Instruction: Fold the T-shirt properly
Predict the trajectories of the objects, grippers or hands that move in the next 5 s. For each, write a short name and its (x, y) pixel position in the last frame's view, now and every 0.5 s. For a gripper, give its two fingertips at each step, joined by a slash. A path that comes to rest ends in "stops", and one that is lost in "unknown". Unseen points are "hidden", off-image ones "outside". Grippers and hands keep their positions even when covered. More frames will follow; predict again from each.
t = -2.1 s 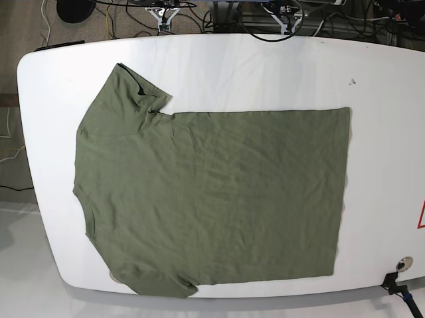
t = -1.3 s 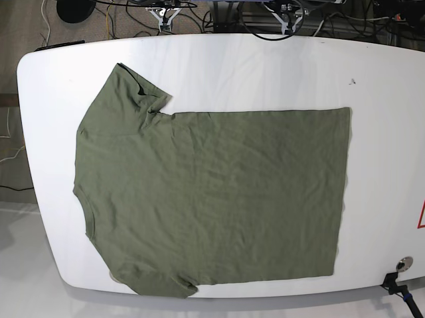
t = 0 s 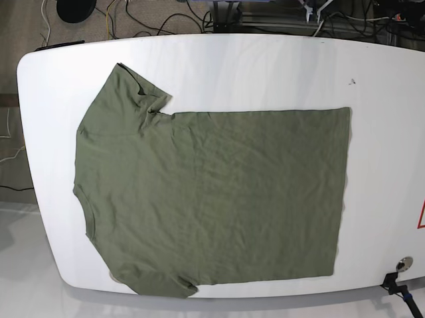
robot's left gripper: (310, 6)/(310, 6) (318, 6)/(318, 6) (328, 15)/(328, 15) (322, 34)/(322, 34) (332, 78)/(319, 72) (356, 106)/(342, 102) (373, 109)/(359, 104) (366, 119)/(352, 114) (342, 107)/(329, 100) (341, 109)/(327, 102) (347, 122)/(334, 114)
robot's right gripper: outside outside outside (81, 40)/(80, 40) (46, 85)/(35, 82) (73, 90)/(63, 89) (76, 91)/(63, 89) (115, 87)/(102, 90) (141, 77)/(129, 84) (140, 86)/(128, 91) (130, 82)/(121, 87)

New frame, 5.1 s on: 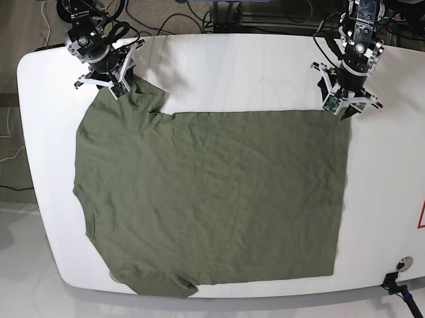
robot's left gripper: (341, 121)/(327, 112) (342, 121)/(329, 112) (343, 118)/(329, 109) (351, 121)/(337, 112) (351, 121)/(337, 112) (353, 121)/(339, 113) (360, 131)/(344, 126) (357, 130)/(345, 126) (343, 126)/(343, 126) (341, 127)/(341, 127) (346, 123)/(346, 123)
robot's right gripper: (130, 83)/(121, 88) (130, 84)/(120, 89) (129, 83)/(120, 88) (117, 84)/(108, 89) (113, 83)/(104, 88) (113, 84)/(104, 89) (113, 87)/(104, 92) (113, 87)/(104, 92) (118, 88)/(109, 93) (122, 87)/(113, 92) (111, 90)/(101, 94)

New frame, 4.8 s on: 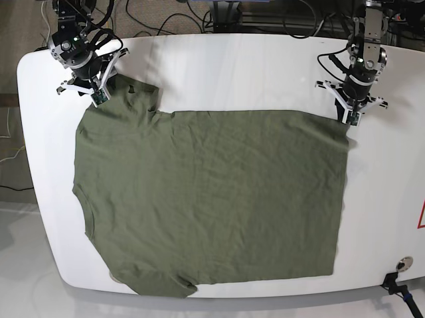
robot's left gripper: (341, 123)/(340, 123) (348, 122)/(347, 122) (355, 126)/(354, 126) (359, 128)/(347, 127) (367, 128)/(357, 129) (368, 126)/(358, 127) (368, 126)/(358, 127) (379, 124)/(370, 126) (361, 113)/(351, 114) (348, 127)/(333, 129) (335, 128)/(323, 129)
robot's right gripper: (113, 92)/(104, 96) (101, 88)/(91, 91) (105, 85)/(78, 86) (94, 81)/(74, 76) (104, 81)/(88, 74) (122, 90)/(108, 83) (118, 88)/(116, 87) (117, 86)/(117, 86) stops

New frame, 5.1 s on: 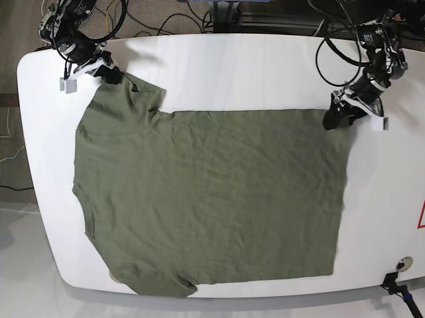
olive green T-shirt: (203, 188) (203, 188) (212, 176) (218, 154) (218, 153) (219, 166) (222, 177) (225, 183) (226, 185) stops
robot's left gripper: (343, 128)/(330, 130) (339, 127)/(339, 127) (347, 108)/(346, 108) (344, 64)/(343, 64) (346, 92)/(346, 92) (347, 127)/(347, 127) (349, 147)/(348, 147) (351, 158)/(351, 158) (356, 166)/(356, 166) (371, 171)/(355, 172) (385, 159)/(366, 154)
robot's right gripper: (117, 84)/(117, 84) (116, 84)/(116, 84) (106, 85)/(106, 84) (107, 48)/(107, 48) (99, 73)/(98, 73) (88, 120)/(87, 120) (96, 153)/(96, 153) (105, 174)/(104, 174) (110, 177)/(109, 177) (112, 174)/(88, 172) (93, 148)/(66, 150)

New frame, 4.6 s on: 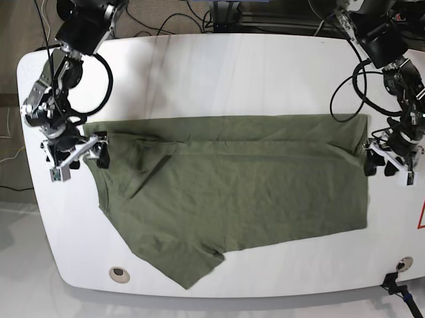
olive green T-shirt: (226, 186) (226, 186) (225, 186) (224, 185) (224, 184) (223, 185) (224, 184) (223, 163) (223, 142) (222, 130) (222, 130)
robot's left gripper: (383, 174)/(366, 174) (386, 157)/(367, 152) (378, 150)/(359, 145) (377, 149)/(358, 144) (365, 129)/(348, 126) (364, 128)/(348, 126) (356, 124)/(355, 124) (357, 113)/(356, 113) (359, 80)/(358, 80) (359, 73)/(358, 73) (369, 84)/(354, 78)
robot's right gripper: (109, 166)/(85, 165) (94, 144)/(67, 147) (107, 132)/(83, 132) (98, 133)/(91, 133) (96, 133)/(95, 133) (97, 132)/(96, 132) (97, 130)/(96, 130) (98, 101)/(97, 102) (103, 62)/(102, 62) (104, 57)/(103, 57) (107, 59)/(95, 61)

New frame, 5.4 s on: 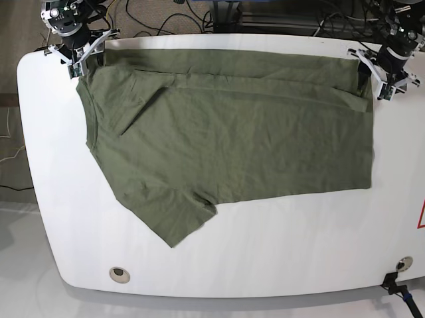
robot's left gripper: (378, 102)/(361, 95) (371, 140)/(355, 134) (375, 167)/(360, 164) (389, 180)/(375, 180) (387, 183)/(374, 185) (385, 184)/(372, 186) (385, 182)/(372, 184) (387, 178)/(374, 180) (398, 176)/(385, 179) (379, 178)/(368, 182) (369, 181)/(358, 185)
robot's right gripper: (99, 68)/(86, 71) (100, 118)/(87, 120) (112, 162)/(99, 165) (108, 188)/(96, 189) (111, 200)/(101, 199) (119, 197)/(101, 195) (132, 193)/(114, 191) (137, 192)/(123, 191) (131, 188)/(130, 188) (129, 188)/(128, 188) (128, 186)/(127, 186)

